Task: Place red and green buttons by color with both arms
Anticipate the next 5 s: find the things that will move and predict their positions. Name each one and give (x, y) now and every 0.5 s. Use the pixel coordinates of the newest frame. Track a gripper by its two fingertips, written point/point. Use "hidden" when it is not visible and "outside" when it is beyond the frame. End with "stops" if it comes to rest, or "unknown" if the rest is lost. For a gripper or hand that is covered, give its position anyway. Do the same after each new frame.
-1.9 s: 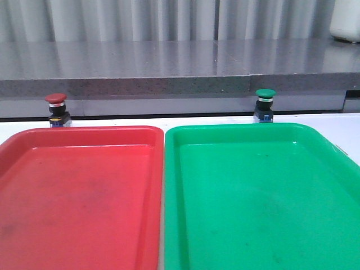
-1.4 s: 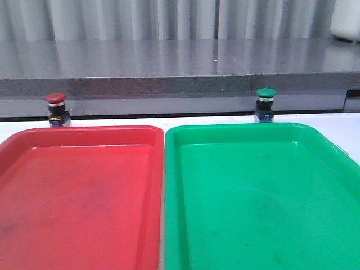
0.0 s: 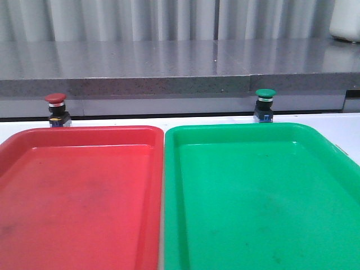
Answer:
red push button: (58, 111) (58, 111) (58, 111) (58, 111) (54, 101) (48, 94) (54, 125) (59, 157) (61, 169) stops
robot's left gripper: outside outside (6, 34)/(44, 35) (46, 93)/(77, 94) (53, 92)/(69, 92) (53, 72)/(72, 72) (62, 146)/(83, 147) (45, 128)/(87, 128) outside/(2, 37) outside outside

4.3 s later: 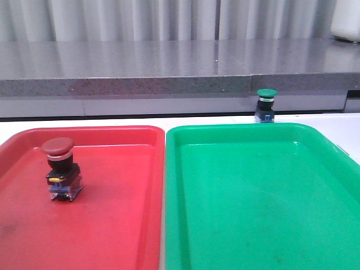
green push button: (264, 107) (264, 107) (264, 107) (264, 107) (264, 107) (264, 107) (266, 106) (269, 94) (272, 103) (269, 144) (266, 165)
robot's right gripper: outside outside outside outside (339, 40)/outside (260, 91)/(292, 88) (254, 97)/(276, 96) (257, 86)/(275, 85) (258, 57)/(280, 57) (247, 137)/(270, 133) (246, 148)/(269, 144)

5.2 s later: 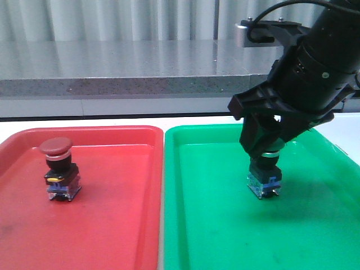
robot's right gripper: (244, 148)/(271, 143) (262, 32)/(287, 32) outside outside stops

